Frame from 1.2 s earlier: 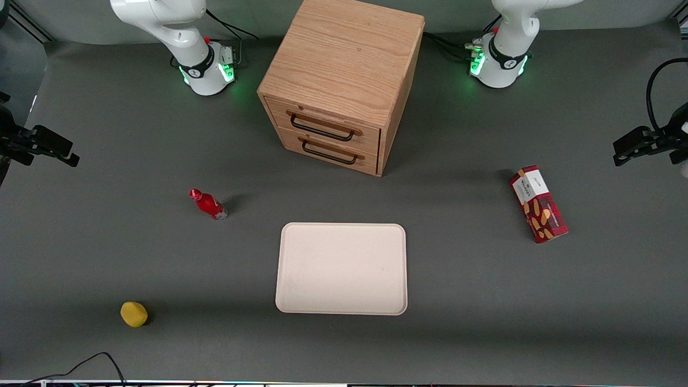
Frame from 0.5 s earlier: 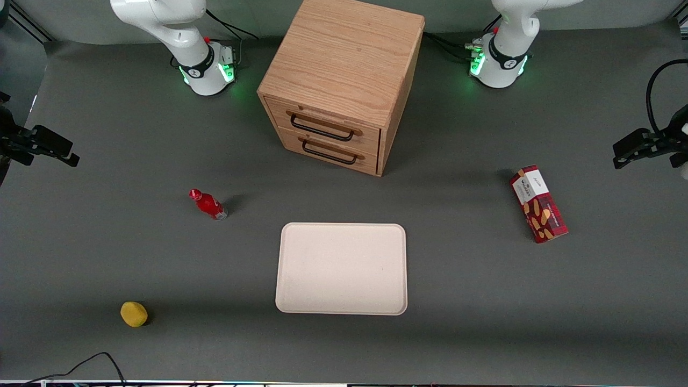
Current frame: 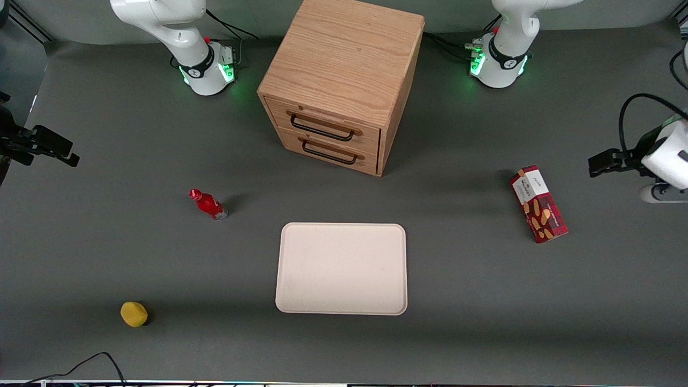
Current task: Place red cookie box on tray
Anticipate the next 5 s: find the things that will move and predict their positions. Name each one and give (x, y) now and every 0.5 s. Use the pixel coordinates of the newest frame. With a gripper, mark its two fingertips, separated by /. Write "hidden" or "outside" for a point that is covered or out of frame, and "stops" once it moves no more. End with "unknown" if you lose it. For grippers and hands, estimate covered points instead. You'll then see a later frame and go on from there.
red cookie box: (540, 204) (540, 204) (540, 204) (540, 204) (540, 204) (540, 204) (559, 189) (578, 173) (581, 164) (531, 174) (476, 189)
gripper: (593, 173)/(639, 172) (563, 192)/(602, 190) (552, 203)/(585, 197) (538, 213)/(567, 205) (534, 220)/(561, 212) (536, 219)/(550, 215) (540, 218)/(550, 215) (572, 199)/(584, 195) (594, 180)/(609, 176) (549, 189)/(563, 184) (476, 212)/(490, 208)

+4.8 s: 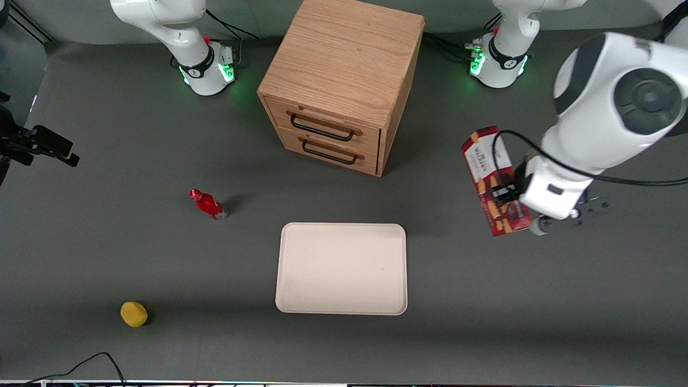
red cookie box: (498, 182) (431, 205) (386, 225) (382, 247) (384, 256) stops
gripper: (497, 203)/(511, 198) (431, 224)/(445, 221) (383, 240)/(395, 237) (383, 265)/(395, 262) (382, 268)/(393, 264) (381, 269)/(392, 266) (372, 273)/(402, 265) (381, 270)/(413, 260) (419, 245)/(458, 238) (497, 216)/(542, 213) (581, 192)/(631, 189)

